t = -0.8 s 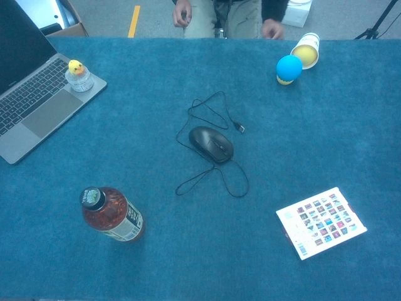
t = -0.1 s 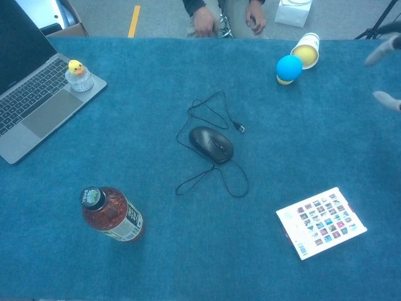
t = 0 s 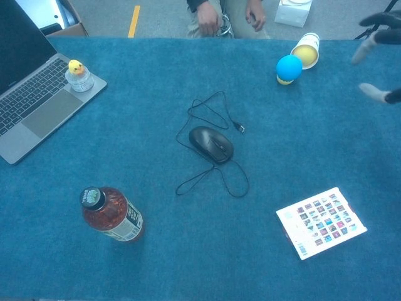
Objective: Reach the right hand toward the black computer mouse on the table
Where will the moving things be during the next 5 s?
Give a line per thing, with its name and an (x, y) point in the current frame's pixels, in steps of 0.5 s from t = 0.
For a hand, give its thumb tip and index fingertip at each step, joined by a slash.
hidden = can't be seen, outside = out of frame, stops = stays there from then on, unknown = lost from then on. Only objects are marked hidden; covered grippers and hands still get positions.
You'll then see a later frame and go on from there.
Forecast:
white five-fingered robot hand: (360, 86)/(353, 62) (304, 100)/(296, 80) (257, 115)/(248, 99) (247, 127)/(239, 112) (239, 130)/(231, 116) (232, 131)/(226, 120) (231, 129)/(226, 119) (222, 127)/(218, 120) (217, 129)/(211, 122) (214, 128)/(212, 124) (215, 122)/(215, 119)
human hand on the left: (221, 26)/(215, 34) outside outside outside outside outside outside outside (232, 1)/(231, 4) (243, 10)/(242, 17) (243, 25)/(243, 34)
human hand on the right: (248, 21)/(254, 27) (235, 10)/(240, 15) (225, 1)/(229, 5) outside outside outside outside outside (231, 1)/(228, 6) (237, 8)/(235, 17) (241, 24)/(240, 33)

